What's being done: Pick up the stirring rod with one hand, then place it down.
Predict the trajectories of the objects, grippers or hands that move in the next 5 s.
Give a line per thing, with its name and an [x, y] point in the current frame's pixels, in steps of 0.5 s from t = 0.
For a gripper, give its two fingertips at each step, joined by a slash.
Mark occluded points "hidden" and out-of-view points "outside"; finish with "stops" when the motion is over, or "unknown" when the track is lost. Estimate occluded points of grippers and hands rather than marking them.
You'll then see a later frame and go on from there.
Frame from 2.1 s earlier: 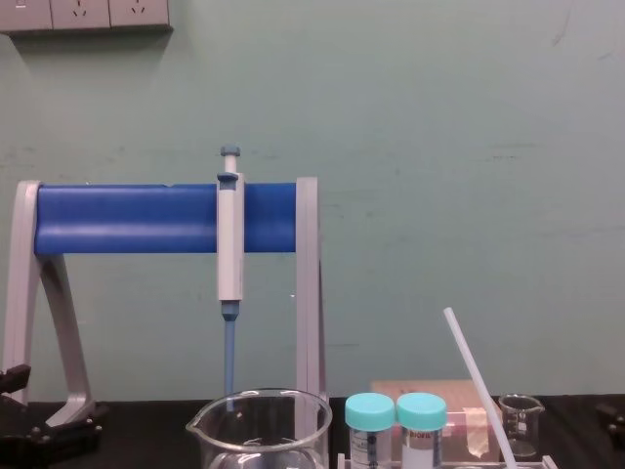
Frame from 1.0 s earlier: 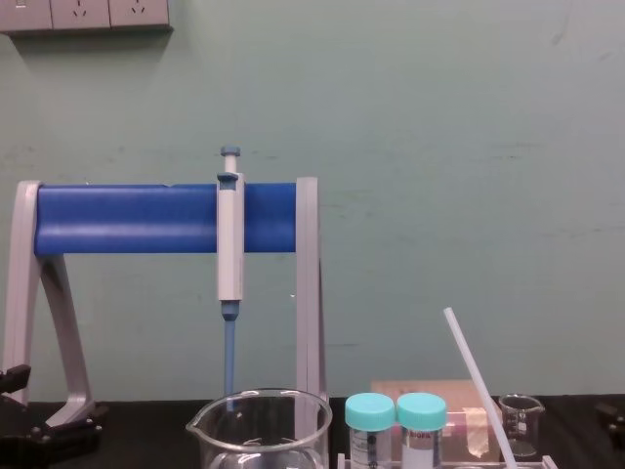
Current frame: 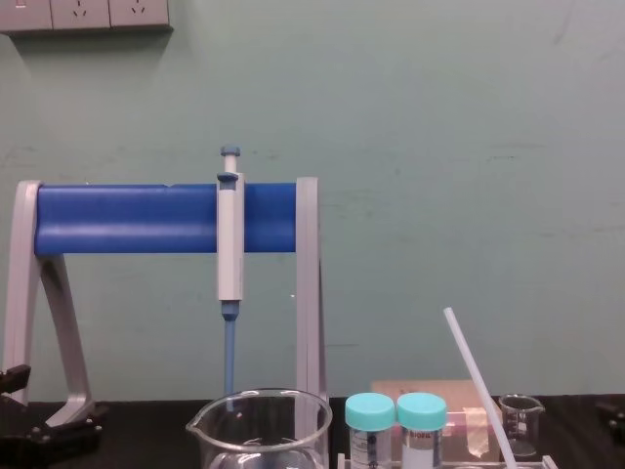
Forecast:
right black gripper: [601, 414]/[623, 393] [558, 362]/[620, 343] [513, 371]/[580, 349] [470, 371]/[534, 345] [441, 369]/[504, 343] [434, 372]/[498, 347] [435, 374]/[496, 350] [443, 371]/[490, 352] [458, 366]/[480, 357] [463, 364]/[478, 359] [463, 354]/[479, 348]

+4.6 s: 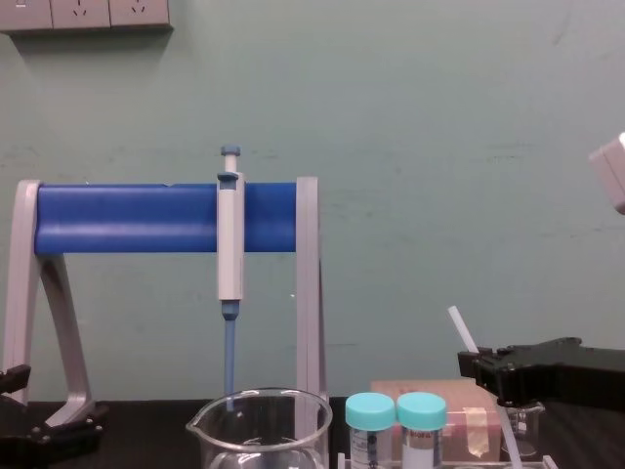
white stirring rod: [508, 438] [504, 425] [501, 412] [503, 399] [514, 385] [530, 329] [547, 274] [566, 234] [588, 252] stops
right black gripper: [464, 364]/[478, 359] [463, 351]/[479, 346] [462, 337]/[479, 333] [466, 323]/[485, 319] [479, 311]/[499, 307] [501, 258]/[521, 254] [522, 205]/[542, 201] [544, 166]/[565, 163] [564, 182]/[585, 179] [564, 185]/[585, 182] [560, 185]/[581, 182]

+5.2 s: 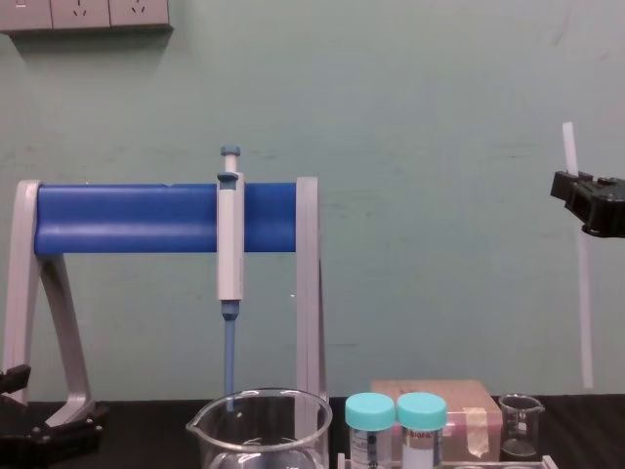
white stirring rod: [582, 255] [581, 257] [580, 256] [578, 259] [568, 260] [553, 259] [516, 294] [508, 321] [512, 341] [518, 356] [511, 368]
right black gripper: [558, 185]/[579, 183] [556, 187]/[578, 184] [555, 186]/[577, 184] [553, 188]/[575, 186] [542, 188]/[565, 186] [526, 185]/[550, 183] [487, 217]/[509, 214] [478, 244]/[499, 241] [483, 263]/[504, 260] [488, 278]/[509, 276] [482, 291]/[502, 288]

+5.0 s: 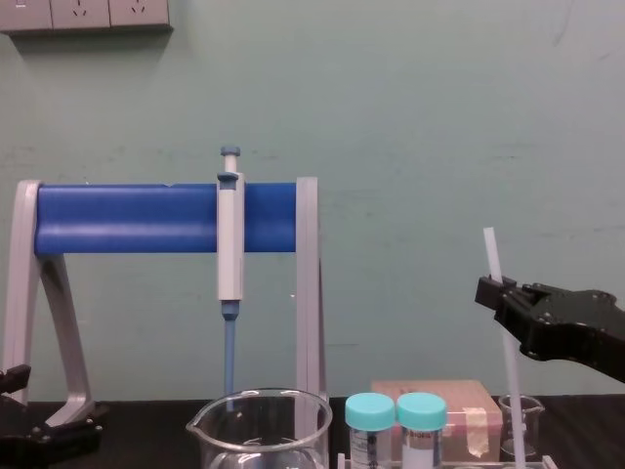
white stirring rod: [511, 368] [505, 386] [506, 401] [507, 415] [505, 417] [494, 416] [489, 431] stops
right black gripper: [482, 291]/[502, 288] [475, 310]/[494, 307] [475, 325]/[494, 322] [475, 341]/[493, 337] [473, 342]/[494, 337] [459, 344]/[495, 331] [446, 347]/[505, 328] [464, 331]/[530, 314] [537, 360]/[607, 344] [562, 384]/[623, 367] [563, 385]/[623, 368]

